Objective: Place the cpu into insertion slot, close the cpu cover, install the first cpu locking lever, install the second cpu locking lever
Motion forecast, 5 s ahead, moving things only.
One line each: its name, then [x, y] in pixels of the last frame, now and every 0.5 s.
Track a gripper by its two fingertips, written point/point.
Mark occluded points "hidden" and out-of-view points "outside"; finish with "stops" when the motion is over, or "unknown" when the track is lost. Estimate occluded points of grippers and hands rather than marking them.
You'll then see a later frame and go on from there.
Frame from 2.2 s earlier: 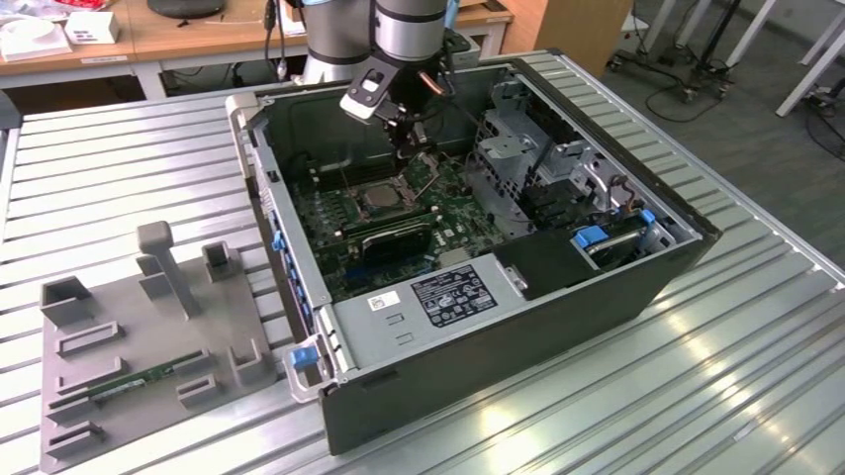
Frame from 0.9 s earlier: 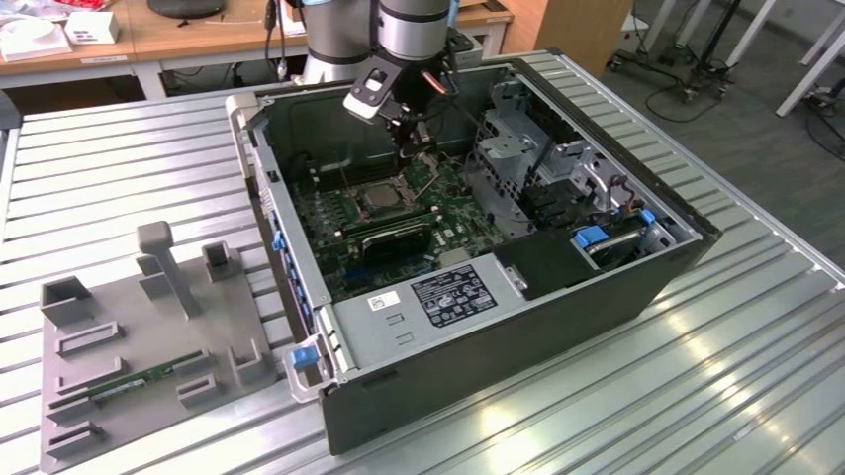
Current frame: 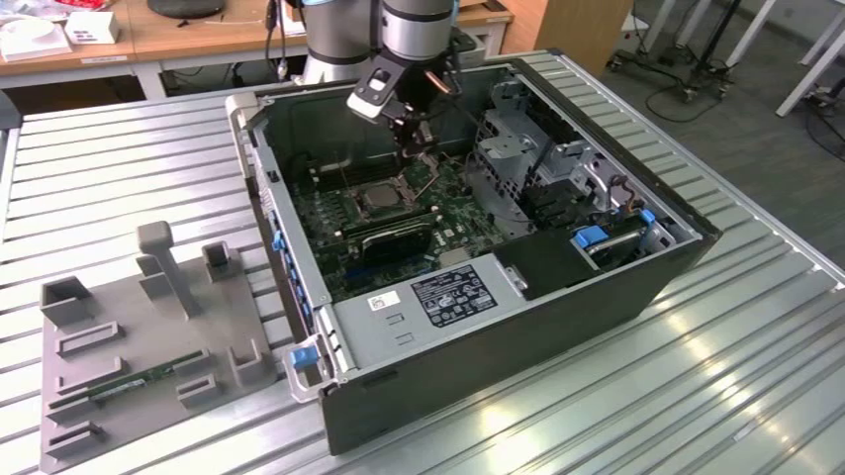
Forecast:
gripper: [407, 171]/[407, 171] [411, 170]/[410, 170] [414, 170]/[413, 169] [414, 169]/[414, 169] [414, 168]/[414, 168] [414, 168]/[414, 168] [415, 168]/[415, 167] [419, 167]/[419, 166] [424, 165]/[424, 165] [429, 164]/[429, 164] [435, 162]/[435, 162]

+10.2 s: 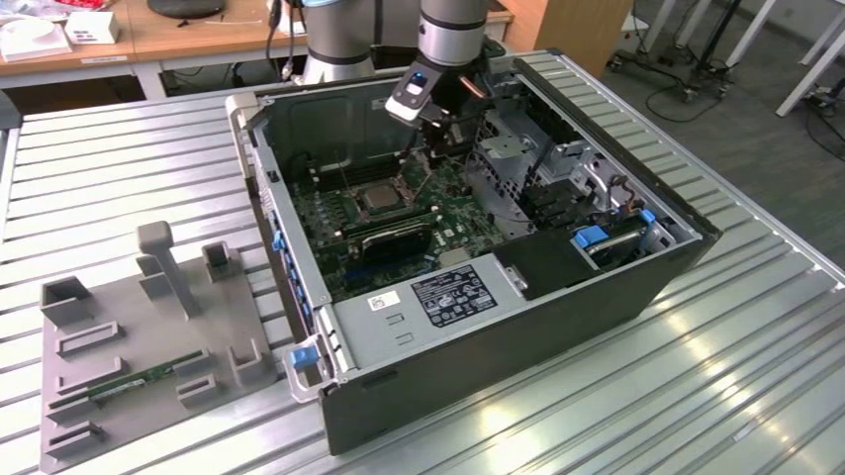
metal cpu socket cover: [415, 173] [406, 174] [399, 177] [394, 183] [388, 189] [383, 195] stops
gripper: [435, 170]/[434, 169] [424, 173]/[424, 172] [411, 176]/[411, 176] [402, 179]/[402, 179] [402, 179]/[402, 179] [401, 179]/[401, 179] [396, 181]/[396, 181] [384, 187]/[384, 187] [376, 192]/[375, 192] stops

